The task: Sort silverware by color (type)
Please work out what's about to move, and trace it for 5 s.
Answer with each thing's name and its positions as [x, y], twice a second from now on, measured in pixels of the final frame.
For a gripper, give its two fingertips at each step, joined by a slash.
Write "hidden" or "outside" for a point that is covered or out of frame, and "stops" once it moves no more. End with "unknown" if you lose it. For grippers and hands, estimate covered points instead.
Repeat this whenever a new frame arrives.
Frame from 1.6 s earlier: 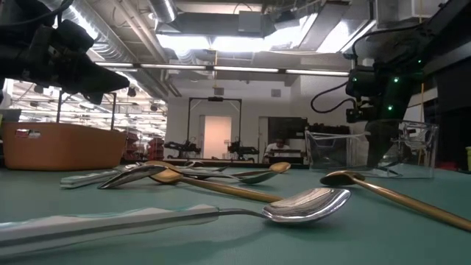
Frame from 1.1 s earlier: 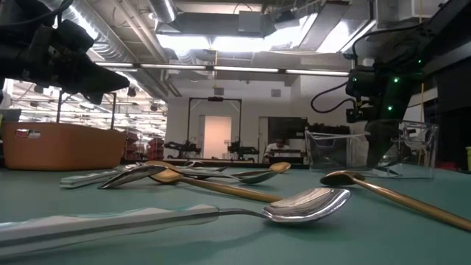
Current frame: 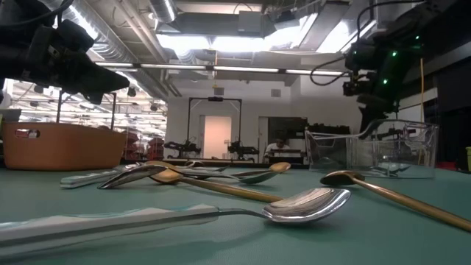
robot's left gripper: [128, 84]/[127, 82] [132, 74]/[131, 72] [134, 46]/[133, 44] [148, 44]/[147, 42] [177, 44]/[177, 42] [207, 42]/[208, 40] [219, 66]/[220, 65] [207, 104]/[209, 102] [201, 138]/[203, 136] [197, 146]/[200, 144] [187, 152]/[190, 150]
robot's right gripper: [361, 138]/[362, 138] [356, 117]/[357, 118] [329, 92]/[329, 94] [321, 75]/[320, 77] stops

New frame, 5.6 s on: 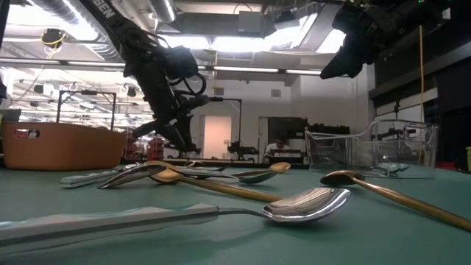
small gold spoon: [179, 165] [179, 165] [179, 165] [181, 164] [185, 157] [182, 130] [143, 95] [80, 93] [57, 105] [58, 118] [65, 129]
robot's left gripper: [187, 152]/[191, 150] [190, 164]/[198, 161] [192, 171]/[200, 168] [194, 171]/[197, 170] [197, 170]/[198, 170] [206, 132]/[207, 132] [163, 99]/[163, 98] [88, 110]/[89, 110] [80, 118]/[81, 118] [79, 137]/[79, 137] [80, 144]/[81, 144]

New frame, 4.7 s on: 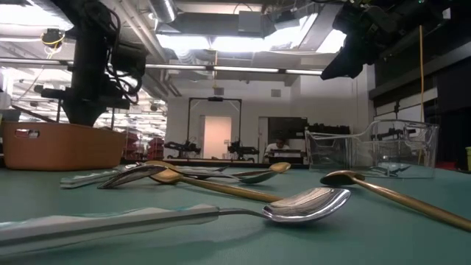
small gold spoon: [61, 124] [67, 133] hidden hidden hidden hidden hidden hidden hidden hidden hidden
robot's left gripper: [82, 139]/[83, 140] [78, 148]/[79, 149] [77, 151]/[78, 152] [77, 151]/[79, 152] [77, 151]/[79, 152] [77, 151]/[79, 152] [74, 150]/[80, 153] [89, 133]/[96, 135] [122, 111]/[129, 111] [182, 95]/[189, 92] [222, 72]/[229, 66]

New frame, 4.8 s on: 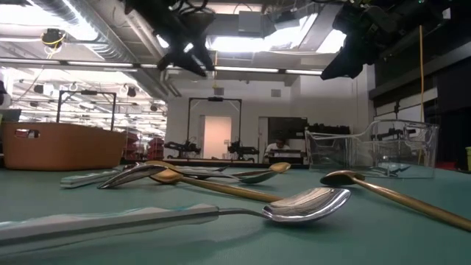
gold spoon: [256, 172] [256, 172] [256, 172] [256, 172] [256, 172] [256, 172] [257, 172] [258, 172] [261, 171] [262, 169] [264, 153]
robot's left gripper: [209, 75]/[215, 70] [248, 81]/[255, 75] [278, 102]/[285, 96] [279, 131]/[287, 128] [266, 150]/[274, 149] [265, 154]/[273, 153] [261, 173]/[269, 174] [261, 174]/[264, 174] [262, 174]/[263, 174] [264, 172]/[265, 172] [266, 155]/[267, 155]

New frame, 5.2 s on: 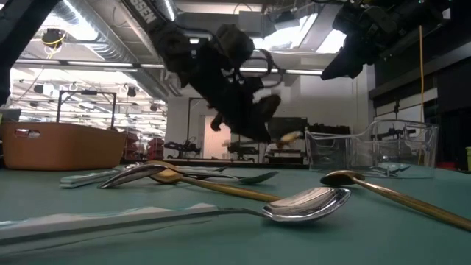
gold spoon: [265, 141] [249, 103] [219, 73] [172, 71] [129, 72] [99, 78] [71, 107] [58, 123] stops
robot's left gripper: [267, 139]/[268, 139] [253, 103]/[253, 102] [222, 73]/[222, 73] [181, 63]/[182, 63] [133, 79]/[134, 79] [104, 82]/[104, 83] [70, 113]/[70, 114] [66, 134]/[67, 135] [73, 136]/[74, 137] stops

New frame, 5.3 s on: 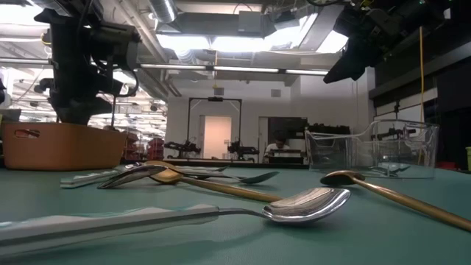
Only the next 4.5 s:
long gold spoon: [393, 196] [393, 196] [393, 196] [393, 196] [393, 196] [393, 196] [393, 196] [393, 196] [386, 196] [365, 193]
robot's right gripper: [326, 79]/[325, 81] [326, 79]/[325, 81] [327, 80]/[326, 82] [321, 59]/[319, 61] [326, 28]/[317, 36] [348, 30]/[330, 38] [366, 104]/[343, 105] [369, 163]/[344, 159] [355, 188]/[333, 182] [344, 190]/[325, 182]

